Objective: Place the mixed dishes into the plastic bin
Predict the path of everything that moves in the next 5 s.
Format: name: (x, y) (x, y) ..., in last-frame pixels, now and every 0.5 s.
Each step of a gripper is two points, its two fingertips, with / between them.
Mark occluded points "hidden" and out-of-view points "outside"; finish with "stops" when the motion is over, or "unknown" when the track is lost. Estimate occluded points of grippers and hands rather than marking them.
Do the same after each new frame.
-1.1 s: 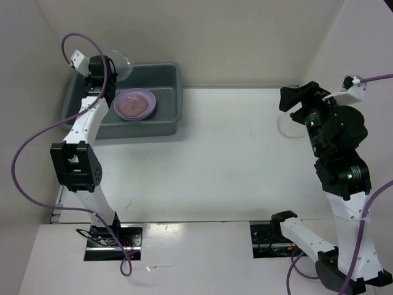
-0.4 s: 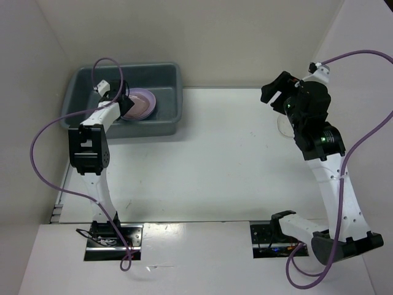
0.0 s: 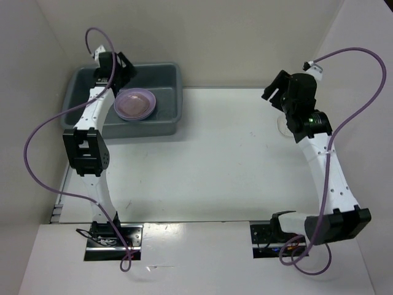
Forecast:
clear plastic plate: (292, 125) (292, 125) (292, 125) (292, 125) (292, 125) (292, 125) (291, 123) (281, 117) (237, 111) (217, 115) (210, 115)
robot's left gripper: (122, 83)/(136, 71) (197, 93)/(211, 90) (200, 106)/(213, 102) (199, 109)/(212, 106) (195, 113)/(209, 110) (193, 118)/(208, 114) (193, 117)/(207, 114) (192, 117)/(206, 114) (194, 113)/(206, 111) (192, 116)/(204, 115) (195, 118)/(197, 118)
robot's right gripper: (267, 89)/(283, 98) (285, 114)/(294, 122) (282, 133)/(288, 140) (283, 136)/(285, 142) (286, 135)/(286, 142) (288, 132)/(287, 139) (288, 134)/(287, 138) (279, 129)/(279, 129) (241, 122)/(241, 122) (226, 127)/(226, 127) (224, 123)/(224, 123)

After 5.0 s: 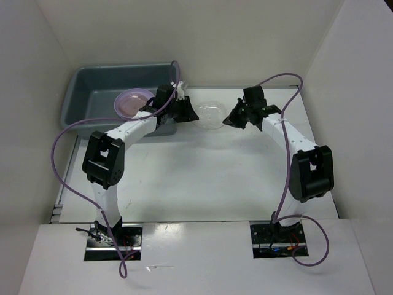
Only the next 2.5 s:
clear plastic plate: (209, 115) (210, 117) (181, 71) (128, 91) (132, 102) (134, 104)
robot's left gripper: (195, 118)/(198, 118) (196, 117)/(197, 117) (163, 64)/(163, 64) (106, 94)/(106, 94) (116, 104)/(118, 103) (95, 67)/(113, 58)
robot's right gripper: (224, 122)/(224, 122) (221, 120)/(227, 125) (231, 109)/(243, 119) (234, 114)/(246, 125) (234, 115)/(246, 126) (235, 114)/(249, 125)

